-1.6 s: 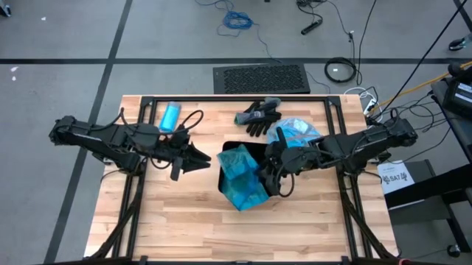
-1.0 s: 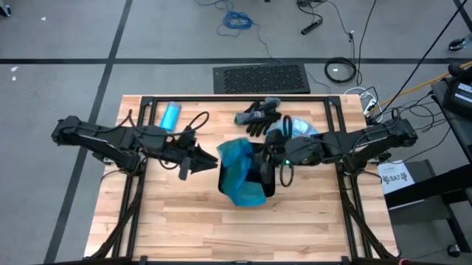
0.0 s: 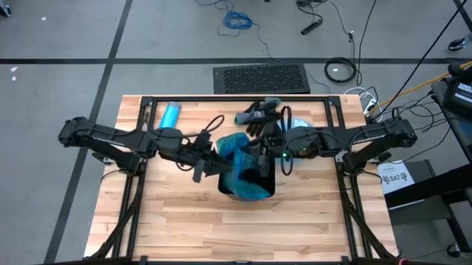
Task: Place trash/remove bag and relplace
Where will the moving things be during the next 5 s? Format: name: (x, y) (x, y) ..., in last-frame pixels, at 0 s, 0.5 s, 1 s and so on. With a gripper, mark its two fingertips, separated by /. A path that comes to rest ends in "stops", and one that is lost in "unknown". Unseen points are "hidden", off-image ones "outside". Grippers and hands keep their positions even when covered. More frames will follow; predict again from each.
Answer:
robot's left gripper: (232, 165)/(232, 169) (238, 165)/(238, 170) (237, 169)/(236, 173) (238, 164)/(238, 167) (237, 166)/(237, 166) (226, 164)/(226, 164) (228, 162)/(227, 163) (238, 173)/(236, 179) (235, 163)/(237, 170) (235, 160)/(239, 167) (236, 157)/(240, 164)
robot's right gripper: (241, 149)/(241, 149) (236, 156)/(236, 156) (237, 155)/(237, 155) (241, 160)/(241, 160) (240, 160)/(240, 160) (255, 157)/(255, 157) (252, 155)/(252, 155) (252, 154)/(252, 154) (251, 152)/(251, 152) (246, 151)/(246, 151) (246, 151)/(246, 151)

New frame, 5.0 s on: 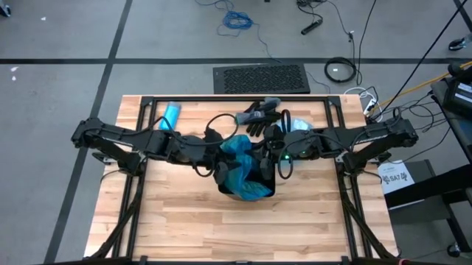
robot's left gripper: (236, 157)/(240, 164) (237, 158)/(240, 163) (235, 157)/(235, 157) (215, 155)/(215, 155) (202, 154)/(202, 154) (199, 159)/(199, 159) (211, 158)/(214, 162) (210, 158)/(214, 164) (204, 148)/(207, 154) (217, 152)/(218, 159) (226, 158)/(226, 158)
robot's right gripper: (246, 151)/(246, 151) (245, 152)/(246, 150) (247, 153)/(247, 153) (271, 150)/(271, 150) (289, 154)/(289, 154) (295, 157)/(295, 157) (293, 159)/(294, 158) (294, 161)/(299, 157) (297, 158)/(301, 154) (281, 155)/(281, 154) (259, 152)/(259, 152)

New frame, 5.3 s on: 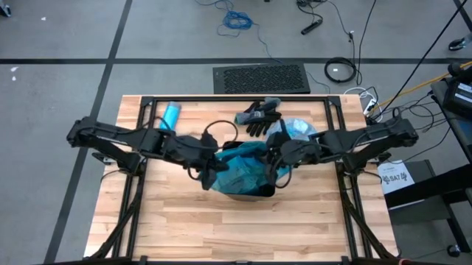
robot's left gripper: (228, 167)/(228, 167) (225, 158)/(225, 158) (221, 141)/(221, 142) (222, 145)/(222, 145) (218, 141)/(218, 141) (219, 150)/(219, 150) (219, 157)/(219, 157) (215, 151)/(215, 151) (222, 151)/(222, 151) (219, 166)/(219, 166) (214, 183)/(214, 183)
robot's right gripper: (256, 157)/(256, 157) (263, 155)/(263, 155) (274, 135)/(274, 135) (267, 149)/(267, 149) (277, 138)/(277, 138) (278, 149)/(278, 149) (280, 156)/(280, 156) (286, 149)/(286, 149) (275, 147)/(275, 147) (268, 161)/(268, 161) (274, 179)/(274, 179)

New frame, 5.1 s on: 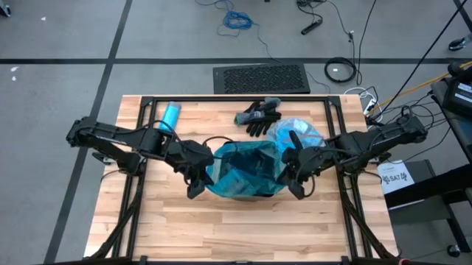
robot's left gripper: (213, 184)/(213, 184) (197, 180)/(197, 180) (208, 184)/(208, 184) (210, 187)/(210, 187) (209, 187)/(209, 187) (203, 185)/(203, 186) (204, 195)/(204, 195) (213, 178)/(213, 178) (210, 165)/(210, 165) (213, 165)/(213, 165) (217, 165)/(217, 165)
robot's right gripper: (276, 182)/(276, 182) (287, 196)/(287, 196) (270, 174)/(270, 174) (263, 172)/(263, 172) (271, 195)/(271, 195) (275, 195)/(275, 195) (274, 195)/(274, 195) (274, 195)/(274, 195) (273, 195)/(273, 195) (277, 191)/(277, 191) (277, 162)/(277, 162)

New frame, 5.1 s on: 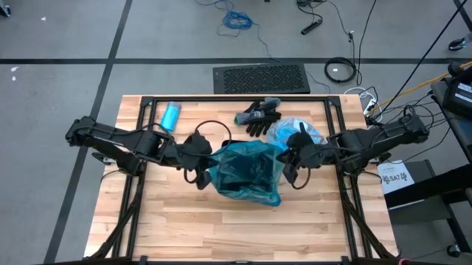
robot's left gripper: (217, 163)/(217, 163) (213, 147)/(213, 147) (217, 158)/(217, 158) (226, 160)/(226, 161) (223, 144)/(223, 144) (220, 144)/(220, 144) (219, 153)/(219, 153) (216, 153)/(217, 153) (213, 167)/(213, 167) (212, 179)/(212, 179) (216, 184)/(216, 184)
robot's right gripper: (277, 158)/(277, 158) (275, 139)/(275, 139) (275, 136)/(275, 136) (272, 137)/(272, 137) (275, 137)/(275, 137) (279, 143)/(279, 143) (281, 153)/(281, 153) (283, 148)/(283, 148) (286, 165)/(286, 165) (282, 186)/(282, 186) (276, 192)/(276, 192)

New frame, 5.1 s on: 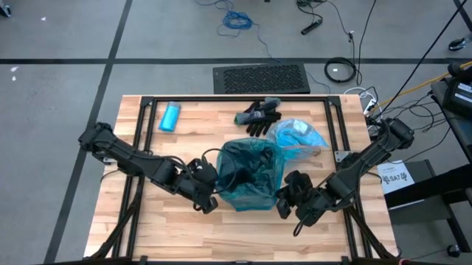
robot's left gripper: (217, 185)/(217, 185) (217, 188)/(217, 188) (212, 177)/(212, 177) (209, 169)/(209, 169) (205, 183)/(205, 184) (201, 181)/(201, 181) (203, 188)/(203, 188) (206, 179)/(206, 179) (207, 162)/(207, 162) (205, 153)/(205, 153) (201, 150)/(201, 150)
robot's right gripper: (275, 193)/(275, 193) (276, 198)/(276, 198) (285, 193)/(285, 193) (290, 187)/(290, 187) (293, 183)/(293, 183) (293, 192)/(293, 192) (293, 182)/(293, 182) (297, 172)/(297, 172) (299, 157)/(299, 157) (294, 152)/(294, 152) (296, 147)/(296, 147)

